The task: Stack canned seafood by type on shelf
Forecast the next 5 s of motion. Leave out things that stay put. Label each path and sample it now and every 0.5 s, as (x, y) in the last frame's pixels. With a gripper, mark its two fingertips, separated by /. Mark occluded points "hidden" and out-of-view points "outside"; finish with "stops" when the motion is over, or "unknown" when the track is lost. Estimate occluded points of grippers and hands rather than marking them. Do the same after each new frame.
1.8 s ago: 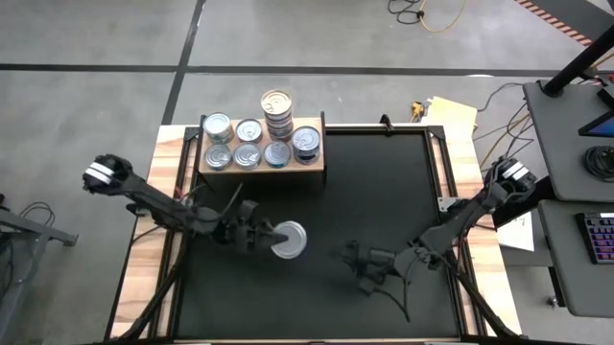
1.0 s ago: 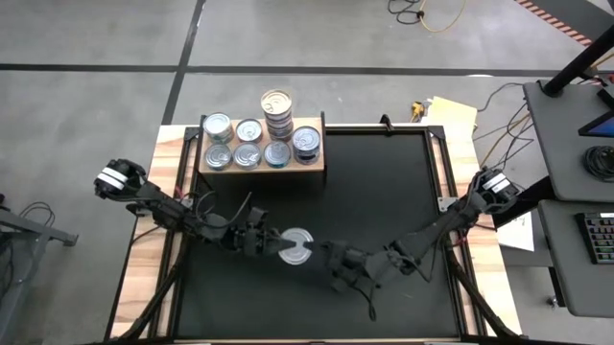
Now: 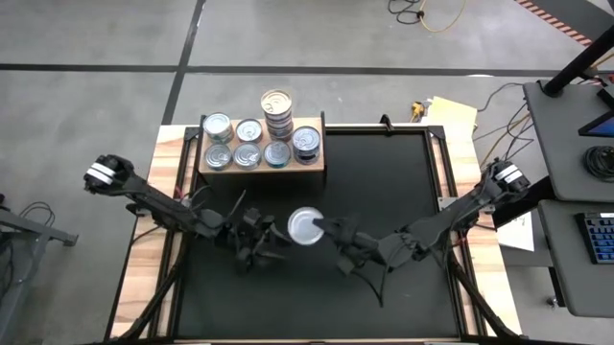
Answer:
short silver seafood can: (306, 226) (300, 206) (283, 172) (279, 175) (264, 169) (261, 171) (267, 173) stops
left gripper: (291, 258)/(292, 241) (260, 225)/(259, 208) (237, 209)/(242, 190) (223, 187)/(219, 171) (210, 181)/(208, 163) (224, 190)/(221, 174) (245, 188)/(240, 177) (254, 185)/(252, 173) (259, 183)/(257, 171) stops
right gripper: (313, 221)/(314, 228) (307, 198)/(308, 208) (289, 166)/(290, 176) (287, 170)/(287, 180) (272, 163)/(272, 174) (268, 165)/(269, 176) (273, 167)/(274, 177) stops

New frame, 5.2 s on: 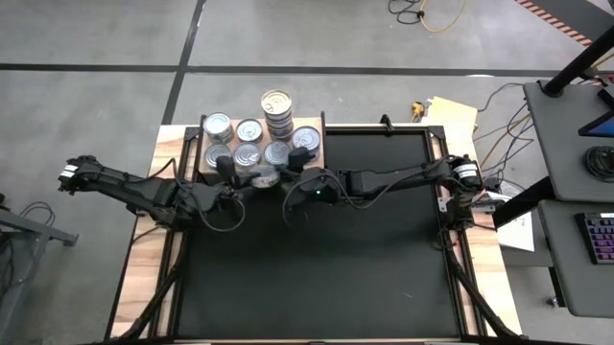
short silver seafood can: (264, 176) (236, 148) (222, 131) (216, 126) stops
left gripper: (261, 183)/(261, 173) (236, 158)/(234, 147) (223, 141)/(221, 130) (217, 134)/(215, 123) stops
right gripper: (274, 167)/(276, 181) (292, 154)/(293, 174) (309, 134)/(310, 155) (315, 127)/(316, 148) stops

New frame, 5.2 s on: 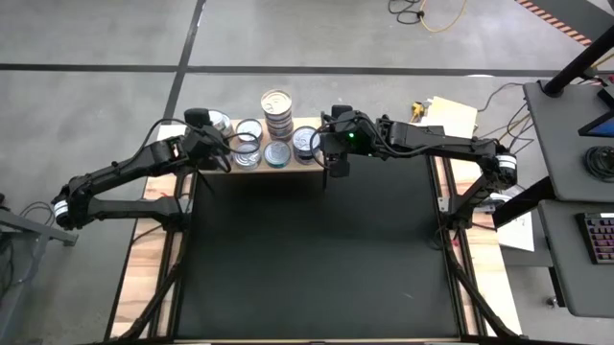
left gripper: (217, 133)/(214, 123) (217, 133)/(214, 123) (217, 133)/(213, 124) (221, 132)/(210, 122) (224, 130)/(206, 121) (226, 129)/(205, 120) (228, 128)/(200, 119) (228, 131)/(196, 120) (228, 135)/(196, 122) (240, 148)/(228, 123) (256, 204)/(260, 184)
right gripper: (316, 129)/(318, 150) (316, 129)/(318, 150) (316, 129)/(318, 150) (316, 129)/(318, 150) (316, 129)/(318, 150) (316, 129)/(318, 150) (317, 130)/(319, 151) (320, 132)/(321, 153) (323, 134)/(324, 155) (323, 135)/(324, 156) (322, 148)/(323, 169)

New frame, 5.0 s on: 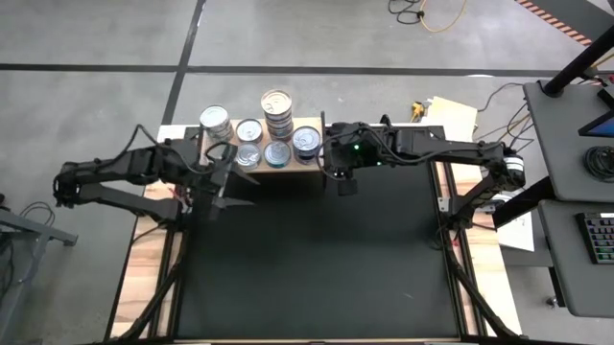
left gripper: (256, 204)/(260, 184) (266, 222)/(272, 205) (244, 227)/(253, 209) (238, 214)/(242, 195) (232, 206)/(234, 188) (231, 216)/(234, 198) (236, 223)/(240, 204) stops
right gripper: (322, 148)/(323, 169) (323, 165)/(325, 184) (327, 182)/(332, 199) (346, 185)/(351, 203) (362, 188)/(368, 206) (382, 190)/(385, 201) (390, 196)/(393, 206) stops

